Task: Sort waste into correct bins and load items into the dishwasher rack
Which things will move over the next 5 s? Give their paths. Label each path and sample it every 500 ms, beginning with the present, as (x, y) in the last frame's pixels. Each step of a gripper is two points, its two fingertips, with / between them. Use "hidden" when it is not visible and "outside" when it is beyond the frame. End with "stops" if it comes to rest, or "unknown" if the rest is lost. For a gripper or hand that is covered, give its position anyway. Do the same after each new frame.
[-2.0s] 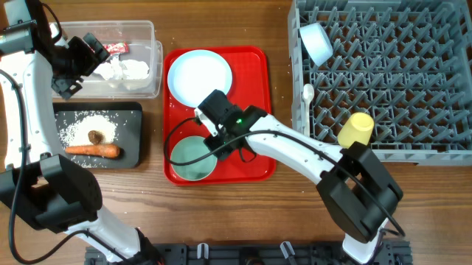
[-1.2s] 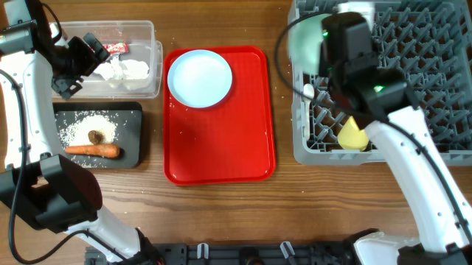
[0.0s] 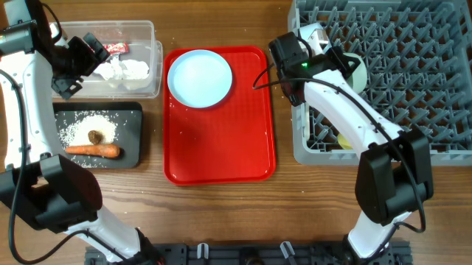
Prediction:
pale green bowl: (351, 74) (331, 82) (317, 97) (317, 98) (317, 98) (317, 98) (317, 98) (317, 98) hidden (317, 98) (317, 98)
light blue plate: (200, 78) (200, 78) (200, 78) (200, 78) (200, 79) (200, 79) (206, 98) (218, 106) (233, 85) hidden (357, 49)
robot's right gripper: (357, 62)/(357, 62) (322, 79)/(334, 63) (292, 75)/(310, 50) (206, 95)/(228, 80) (218, 68)/(251, 61) (215, 87)/(234, 80) (235, 99)/(237, 99) (245, 110)/(246, 110) (260, 81)/(261, 81) (394, 36)/(395, 36) (396, 39)/(397, 39)

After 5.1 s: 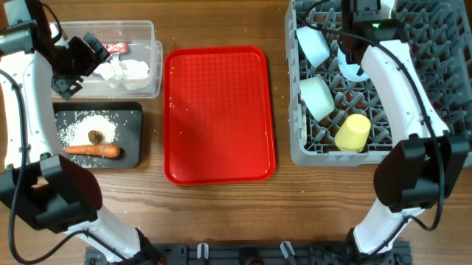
robot's left gripper: (82, 84)/(109, 57) (82, 84)/(109, 57) (82, 84)/(109, 57) (82, 84)/(109, 57) (82, 84)/(109, 57) (82, 84)/(109, 57) (82, 84)/(109, 57) (81, 84)/(109, 57) (85, 47)/(127, 36) (123, 130)/(160, 130) (118, 132)/(156, 131)
robot's right gripper: (394, 40)/(395, 40) (347, 49)/(393, 41) (304, 64)/(354, 51) (342, 46)/(399, 39) (331, 117)/(376, 110) (313, 146)/(352, 133) stops

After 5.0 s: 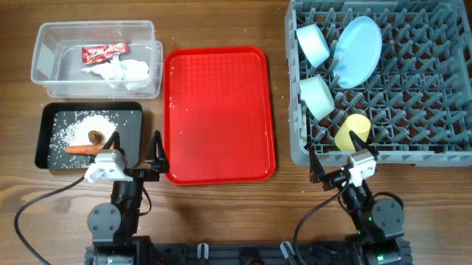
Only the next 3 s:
robot's left gripper: (118, 132)/(156, 131) (119, 136)/(156, 134) (124, 142)/(160, 139) stops

